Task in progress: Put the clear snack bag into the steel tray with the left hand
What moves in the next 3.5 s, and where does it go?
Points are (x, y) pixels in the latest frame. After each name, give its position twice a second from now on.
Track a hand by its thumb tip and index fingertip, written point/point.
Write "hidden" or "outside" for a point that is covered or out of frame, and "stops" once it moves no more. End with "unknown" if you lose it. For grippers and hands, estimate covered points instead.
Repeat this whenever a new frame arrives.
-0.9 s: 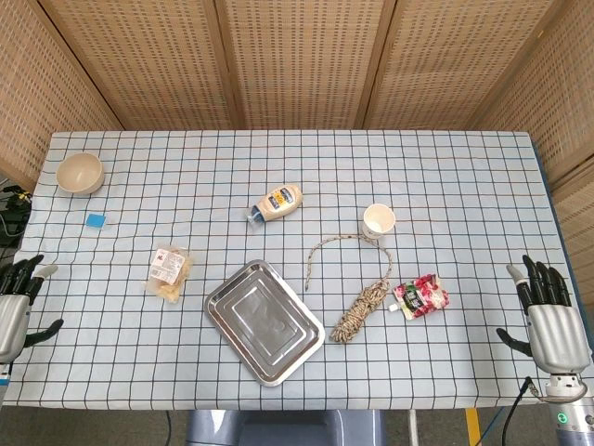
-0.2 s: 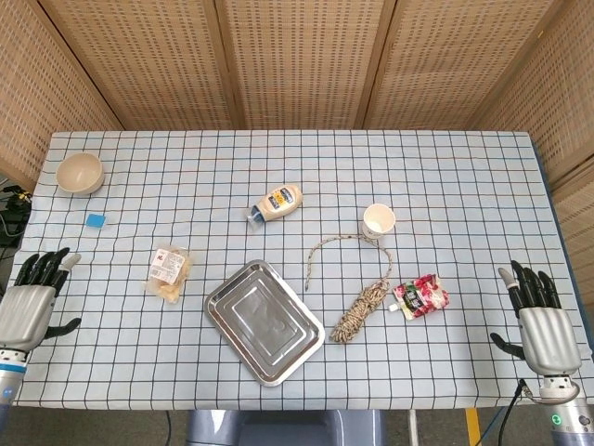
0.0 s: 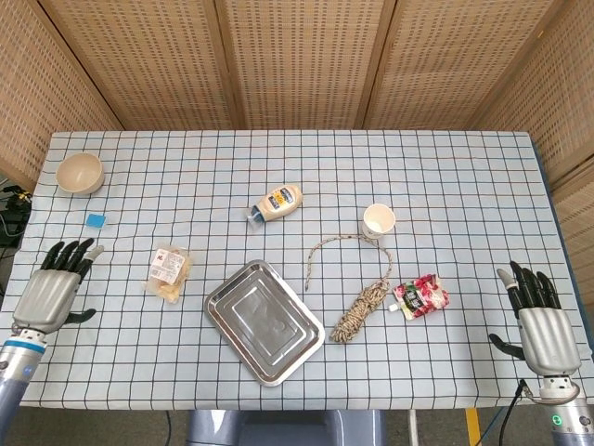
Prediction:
clear snack bag: (169, 273) (169, 273) (169, 273) (164, 277) (219, 285) (253, 316) stops
left robot hand: (95, 311)/(102, 248) (138, 294)/(154, 237) (155, 297)/(174, 244) (153, 290)/(167, 251) (197, 301)/(220, 257) (223, 328)/(249, 278) (178, 315)/(194, 256) (97, 319)/(94, 256)

